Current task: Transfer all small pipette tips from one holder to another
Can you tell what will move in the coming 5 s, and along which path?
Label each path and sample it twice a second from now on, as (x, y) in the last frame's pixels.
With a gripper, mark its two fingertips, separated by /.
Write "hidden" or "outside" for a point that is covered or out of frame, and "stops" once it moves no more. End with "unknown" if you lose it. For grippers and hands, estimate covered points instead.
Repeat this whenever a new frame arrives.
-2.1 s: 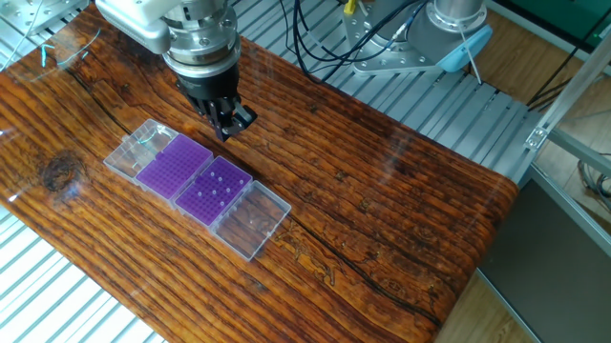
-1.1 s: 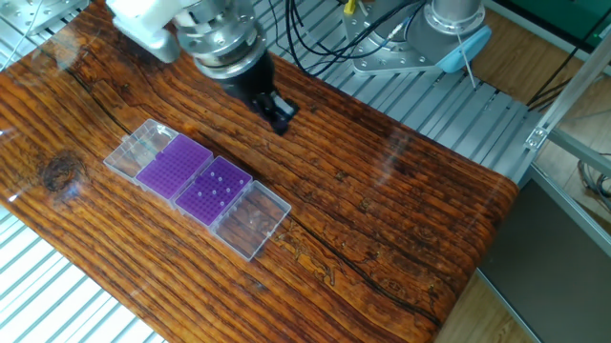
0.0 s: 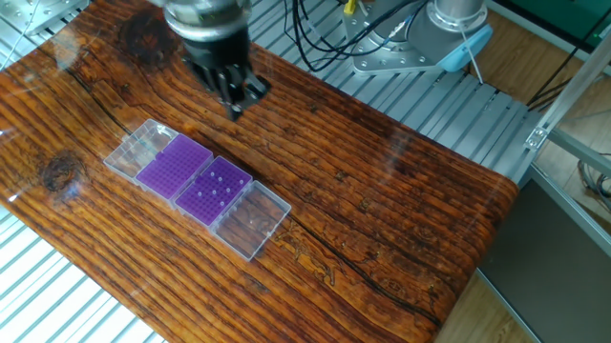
gripper: (237, 110)/(236, 109) (215, 89)/(194, 79) (191, 72)/(173, 66) (193, 95)/(172, 87) (193, 118)/(173, 110) (191, 130)/(172, 120) (192, 144)/(173, 133) (194, 152)/(176, 142) (197, 162)/(182, 154) (188, 150)/(187, 150) (199, 133)/(198, 133)

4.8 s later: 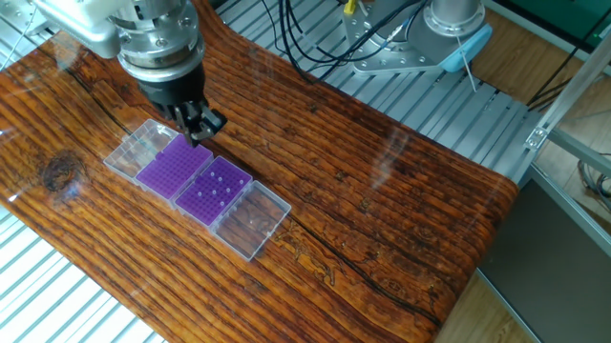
gripper: (196, 137)/(195, 136) (198, 135)/(197, 135) (211, 136)/(195, 128) (217, 156)/(198, 147) (229, 183)/(209, 174) (238, 195)/(219, 186) (237, 194)/(221, 186) (226, 190)/(225, 190) (223, 186)/(223, 186) (232, 184)/(222, 178) (243, 176)/(231, 170)

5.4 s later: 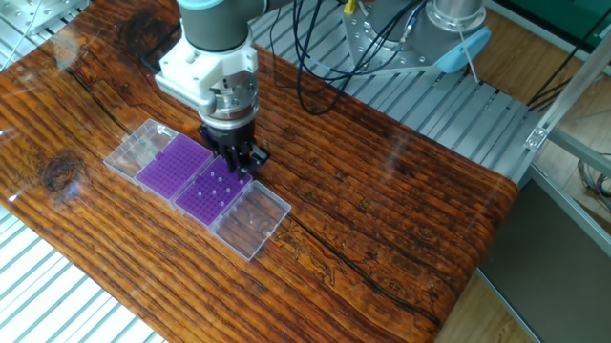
gripper: (244, 175)/(233, 169) (247, 177)/(236, 170) (251, 180)/(239, 173) (251, 181)/(240, 174) (251, 181)/(240, 174) (252, 181)/(241, 175) (252, 182)/(241, 175) (251, 182)/(240, 176) (248, 181)/(240, 177) stops

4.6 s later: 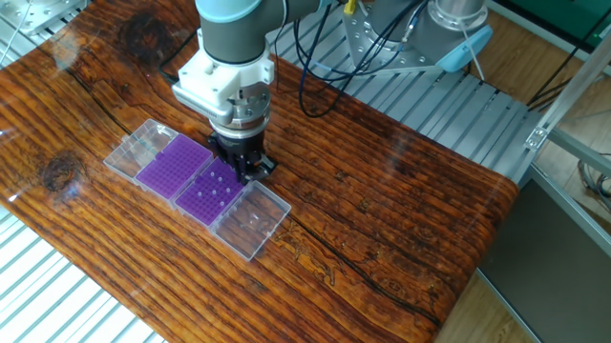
small clear pipette tip: (242, 182) (237, 185) (234, 183) (233, 180) (232, 177) (231, 170) (227, 164) (213, 155) (196, 149) (187, 150) (185, 152)
gripper: (246, 182)/(241, 179) (240, 181)/(239, 181) (236, 179)/(236, 179) (235, 177)/(234, 176) (233, 172)/(233, 172) (233, 164)/(233, 164) (231, 158)/(230, 157) (216, 148)/(215, 147) (198, 140)/(198, 140) (188, 142)/(187, 142) (187, 145)/(187, 145)

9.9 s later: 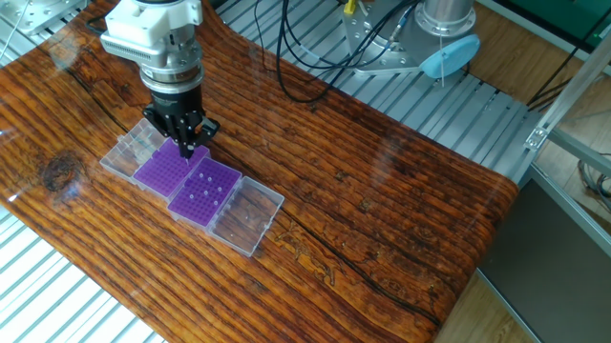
gripper: (189, 155)/(188, 155) (188, 156)/(188, 156) (188, 158)/(187, 158) (187, 160)/(186, 160) (185, 162)/(184, 162) stops

